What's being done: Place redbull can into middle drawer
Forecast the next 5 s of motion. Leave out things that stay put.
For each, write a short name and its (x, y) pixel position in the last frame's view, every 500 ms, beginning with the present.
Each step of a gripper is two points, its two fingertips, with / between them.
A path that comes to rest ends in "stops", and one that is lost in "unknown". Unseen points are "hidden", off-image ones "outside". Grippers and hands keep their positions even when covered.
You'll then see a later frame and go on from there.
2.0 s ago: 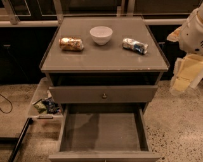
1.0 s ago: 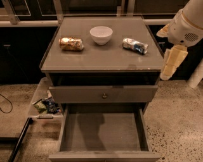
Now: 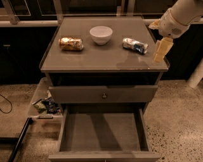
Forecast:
robot gripper: (156, 63)/(149, 27) (150, 59)/(151, 24) (145, 54)/(153, 22) (140, 52)/(151, 25) (136, 50)/(149, 28) (133, 52)/(145, 32) (131, 54)/(144, 34) (131, 54)/(142, 36) (132, 51)/(139, 40) (134, 49)/(137, 43) (134, 48)/(137, 42)

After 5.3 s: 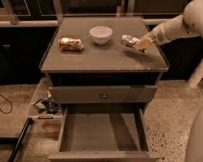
silver and blue Red Bull can: (134, 44) (139, 44) (149, 51) (154, 65) (154, 75) (150, 85) (142, 98) (134, 110) (131, 115) (128, 118) (120, 122)
robot gripper: (134, 48)/(137, 41) (140, 49)/(143, 40) (150, 56)/(153, 46) (155, 71)/(158, 58) (156, 81)/(158, 69) (152, 91)/(154, 80) (143, 103)/(146, 93) (136, 115)/(138, 105) (132, 120)/(134, 111) (129, 123)/(131, 114) (121, 126)/(123, 117)

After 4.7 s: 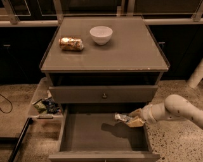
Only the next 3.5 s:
silver and blue Red Bull can: (126, 120) (118, 123) (114, 125) stops
robot gripper: (127, 124)/(129, 115) (119, 127)/(121, 118) (114, 129)/(117, 120) (114, 130)/(117, 121) (114, 130)/(118, 121) (114, 130)/(118, 120) (114, 130)/(118, 119) (118, 136)/(125, 111)

